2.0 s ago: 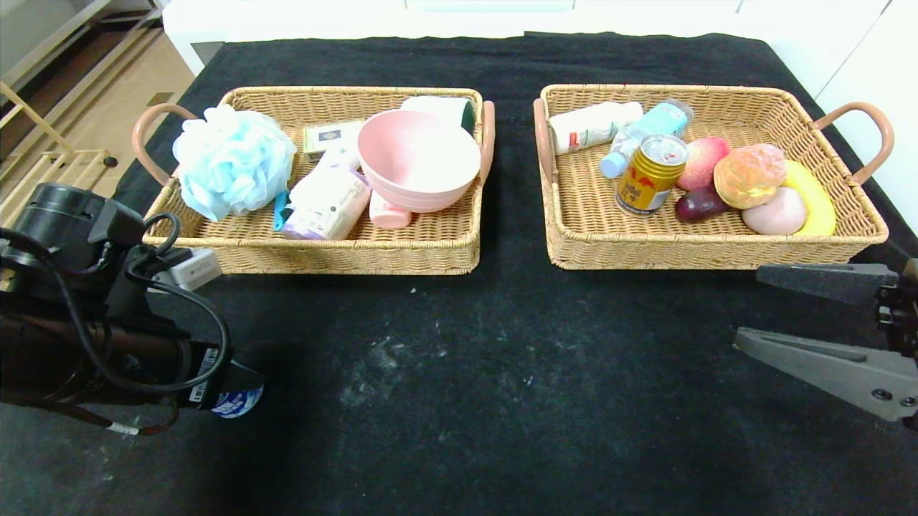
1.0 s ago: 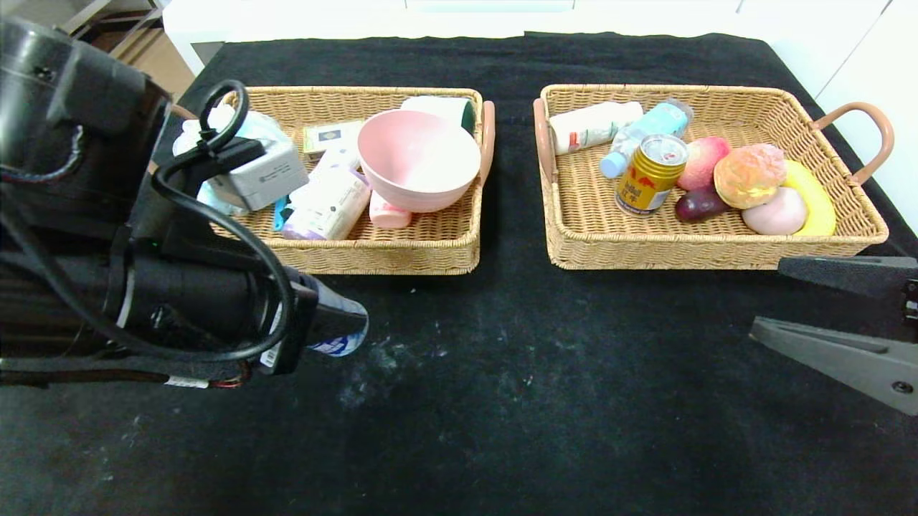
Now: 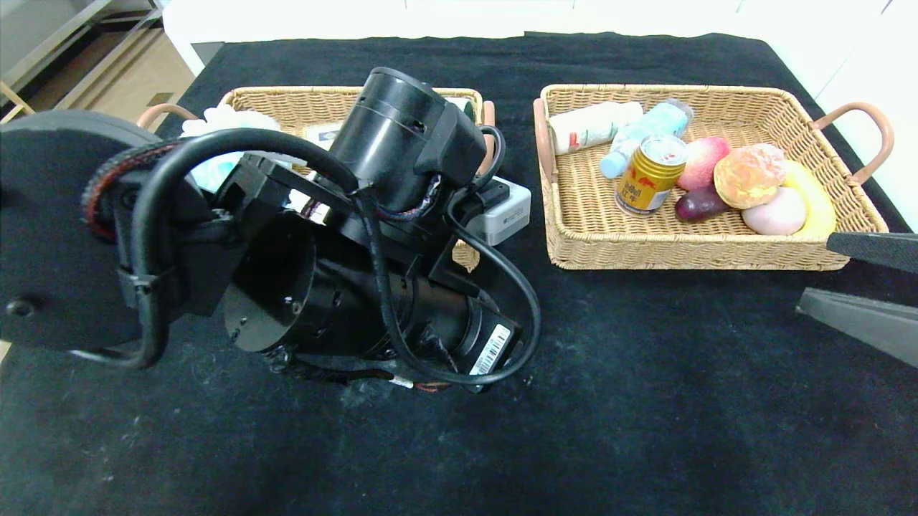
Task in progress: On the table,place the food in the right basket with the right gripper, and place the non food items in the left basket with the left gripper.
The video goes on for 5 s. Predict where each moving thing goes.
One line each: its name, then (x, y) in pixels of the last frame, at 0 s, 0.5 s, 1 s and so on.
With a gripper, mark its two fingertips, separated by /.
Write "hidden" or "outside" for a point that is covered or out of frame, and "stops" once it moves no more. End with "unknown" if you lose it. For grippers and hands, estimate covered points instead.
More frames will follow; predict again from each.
left gripper: (501, 315)/(502, 358) (511, 325)/(503, 369) (521, 334)/(504, 380) (531, 342)/(505, 390) (538, 329)/(500, 395) (502, 314)/(503, 381) (425, 286)/(495, 332) (374, 276)/(453, 319) (328, 268)/(406, 311) (285, 258)/(363, 300) (253, 235)/(334, 276)
right gripper: (826, 242)/(799, 300) (833, 240)/(806, 299) (840, 237)/(813, 298) (848, 235)/(821, 297) (874, 233)/(855, 306) (902, 240)/(890, 325) (862, 250)/(845, 327) (810, 264)/(772, 332) (757, 280)/(696, 339) (688, 293)/(610, 340) (584, 304)/(511, 335)

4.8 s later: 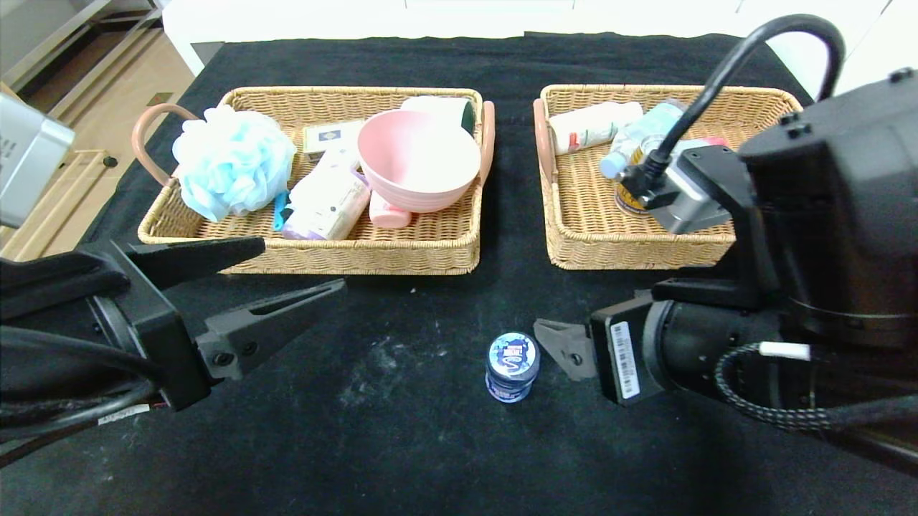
small dark blue bottle: (512, 367) hidden hidden hidden hidden hidden hidden hidden (661, 225) (678, 184) (661, 147)
left gripper: (265, 244)/(346, 284) (234, 222)/(318, 265) (227, 226)/(310, 274) (228, 228)/(310, 278) (234, 231)/(315, 283) (236, 233)/(318, 285) (237, 233)/(319, 288) (235, 231)/(315, 290) (236, 234)/(316, 294) (241, 237)/(320, 298) (242, 237)/(321, 300)
right gripper: (610, 295)/(534, 327) (546, 317)/(477, 347) (542, 338)/(466, 365) (545, 346)/(466, 376) (538, 352)/(482, 379) (536, 354)/(486, 380) (549, 344)/(498, 369) (581, 319)/(528, 343) (655, 242)/(606, 264) (696, 174)/(651, 197) (679, 138)/(634, 160)

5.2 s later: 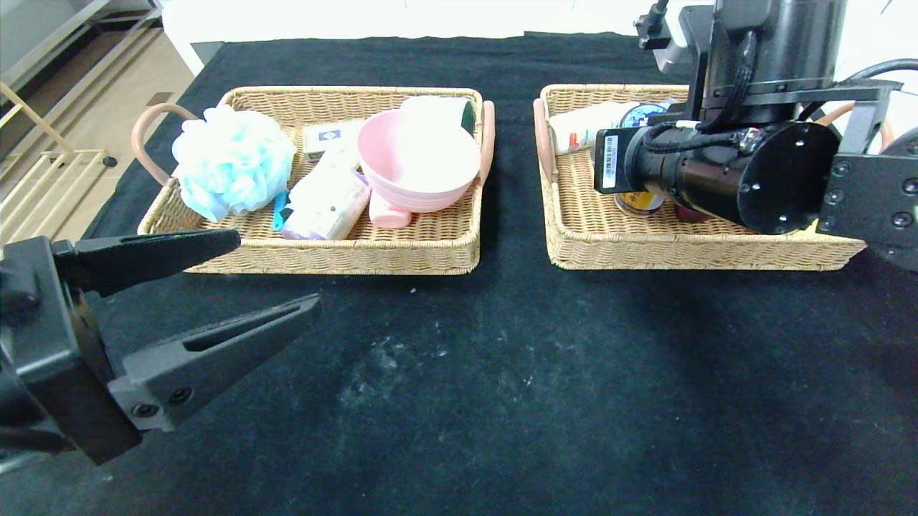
small dark blue bottle: (645, 136) (620, 136) (612, 149) (586, 164) stops
left gripper: (241, 236)/(321, 300) (240, 235)/(320, 296) (238, 234)/(318, 294) (239, 235)/(320, 295) (242, 237)/(322, 297) (156, 269)/(242, 328) (39, 311)/(132, 369) outside outside outside outside
right gripper: (664, 128)/(620, 149) (640, 130)/(594, 149) (633, 143)/(587, 161) (641, 139)/(576, 165) (646, 140)/(582, 166) (708, 177)/(641, 209) (792, 227)/(718, 267) outside outside outside outside

